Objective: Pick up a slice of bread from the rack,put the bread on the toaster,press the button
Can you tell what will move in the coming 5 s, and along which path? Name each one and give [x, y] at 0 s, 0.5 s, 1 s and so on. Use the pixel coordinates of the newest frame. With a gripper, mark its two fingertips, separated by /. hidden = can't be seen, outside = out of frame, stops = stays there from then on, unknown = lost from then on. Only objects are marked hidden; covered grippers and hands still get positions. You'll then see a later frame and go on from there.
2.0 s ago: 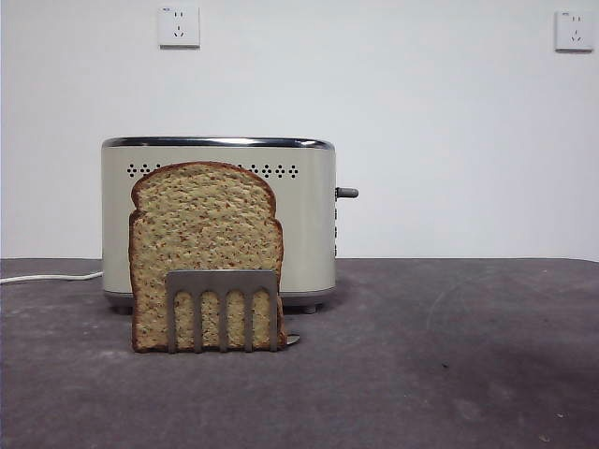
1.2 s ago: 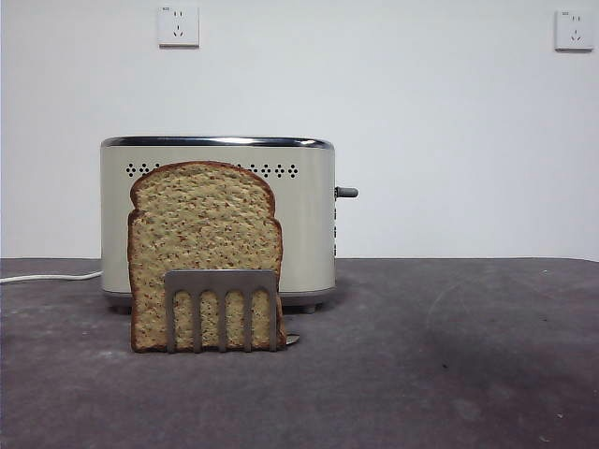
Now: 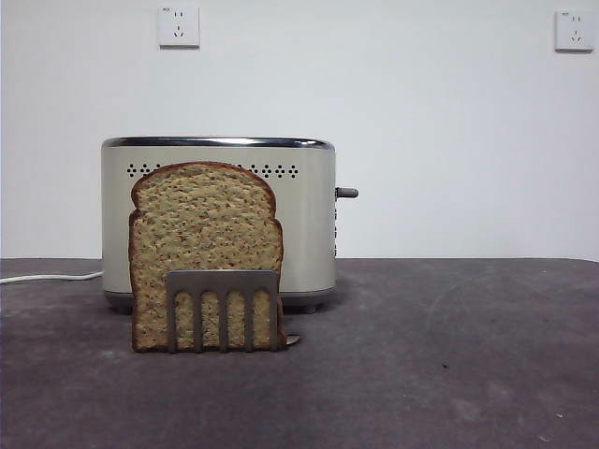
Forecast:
slice of bread: [207, 258] [207, 258] [207, 258] [207, 258] [205, 259] [215, 158] [205, 34] [209, 60] [214, 103] [224, 148] [226, 154]
left gripper: outside outside outside [212, 203]/[225, 188] [217, 196]/[222, 190] [224, 90]/[226, 86] outside [212, 21]/[213, 19] [215, 59]/[217, 56] [234, 95]/[232, 92] outside

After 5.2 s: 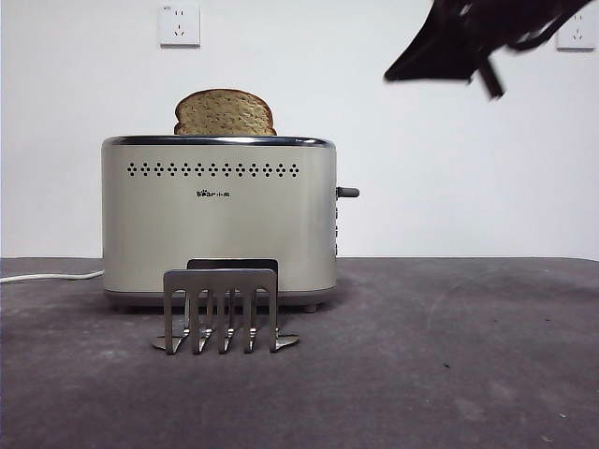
slice of bread: [226, 154] [226, 154] [226, 168] [225, 193] [224, 195] [223, 191] [216, 156] stops
grey toaster lever: [347, 193] [347, 193] [347, 205] [347, 230] [347, 237] [347, 232] [347, 193] stops
right gripper: [386, 78]/[387, 75] [352, 148]/[353, 145] [341, 195]/[342, 192] [343, 221]/[344, 218] [342, 228]/[343, 225] [345, 212]/[346, 210] [371, 76]/[372, 73] outside outside outside outside

